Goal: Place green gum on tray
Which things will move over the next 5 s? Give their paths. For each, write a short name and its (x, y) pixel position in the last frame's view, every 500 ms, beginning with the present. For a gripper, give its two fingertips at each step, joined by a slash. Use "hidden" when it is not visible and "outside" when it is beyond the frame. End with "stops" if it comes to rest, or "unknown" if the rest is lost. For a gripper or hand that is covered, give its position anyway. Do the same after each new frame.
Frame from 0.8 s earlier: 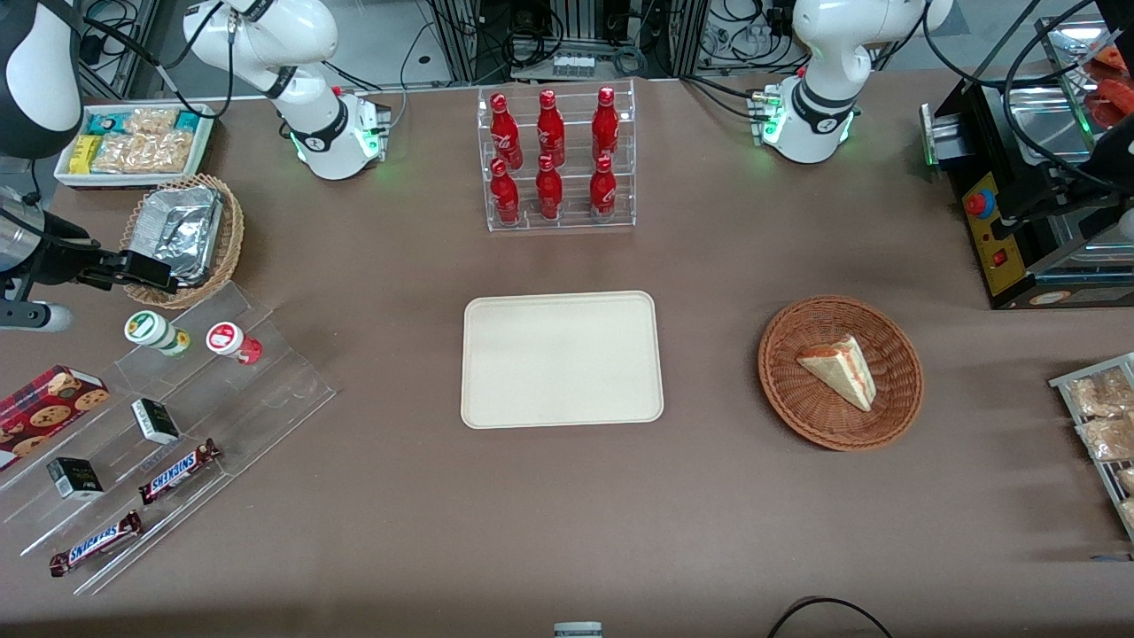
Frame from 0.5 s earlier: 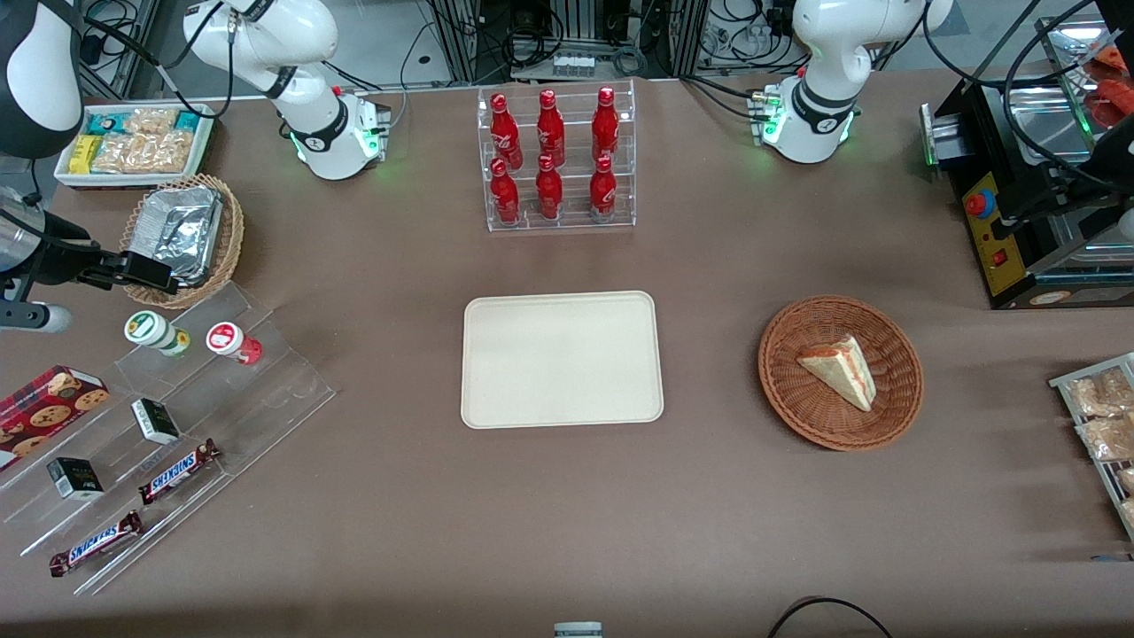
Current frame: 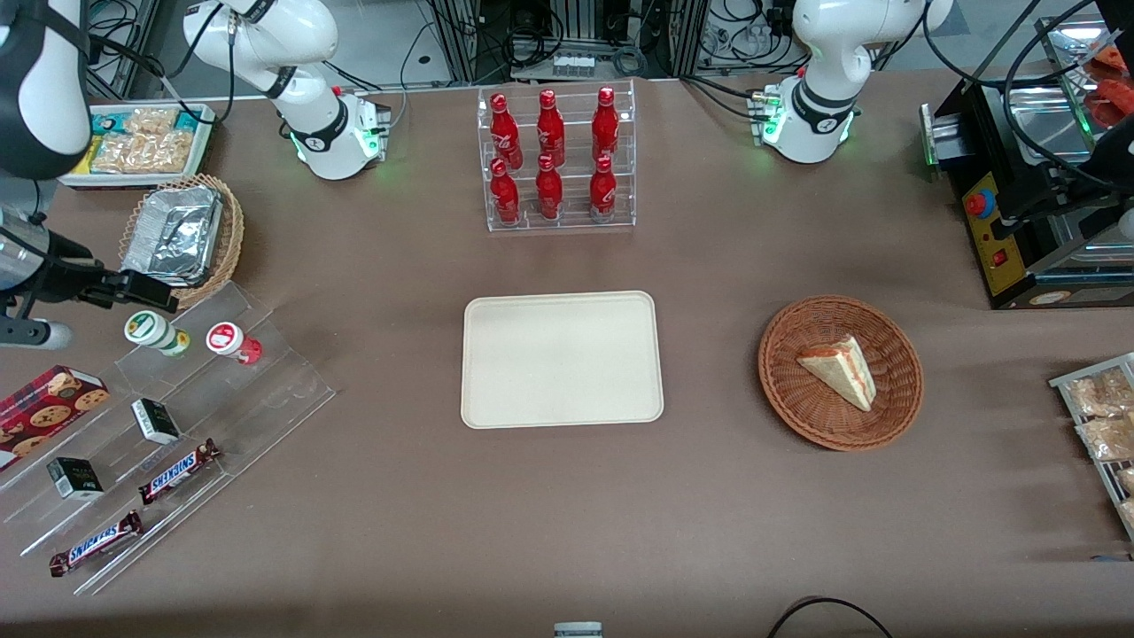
green and white gum container: (156, 331) (156, 331) (156, 331) (156, 331) (156, 331) (156, 331) (155, 333) (169, 328) (184, 323) hidden hidden
gripper: (116, 302)/(174, 306) (118, 324)/(175, 316) (109, 329)/(165, 308) (116, 338)/(170, 316) (123, 344)/(176, 322) (121, 344)/(173, 321) (134, 343)/(167, 328) (116, 339)/(150, 321) (195, 325)/(231, 308) (322, 300)/(359, 289) (461, 310)/(496, 306)

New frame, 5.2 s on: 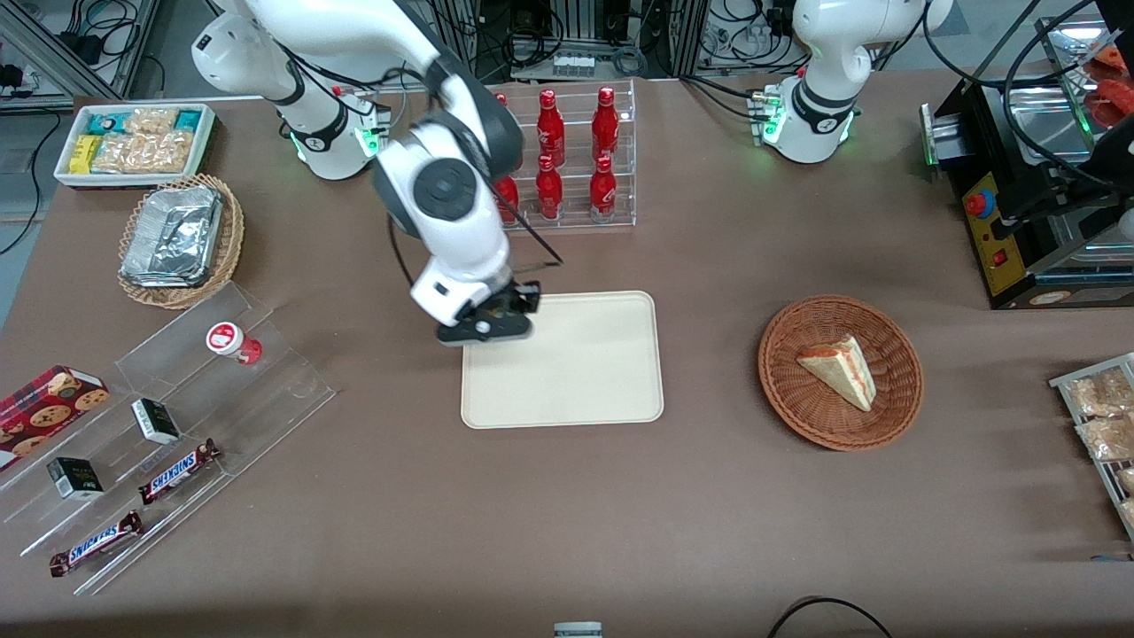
gripper: (488, 321)/(521, 318) (537, 344)/(567, 341) (543, 348)/(572, 345) (546, 346)/(575, 342) (533, 346)/(581, 341) (457, 316)/(514, 315) (275, 291)/(336, 289) (168, 295)/(228, 290) (126, 295)/(184, 293) (123, 296)/(181, 294) (93, 309)/(155, 306)

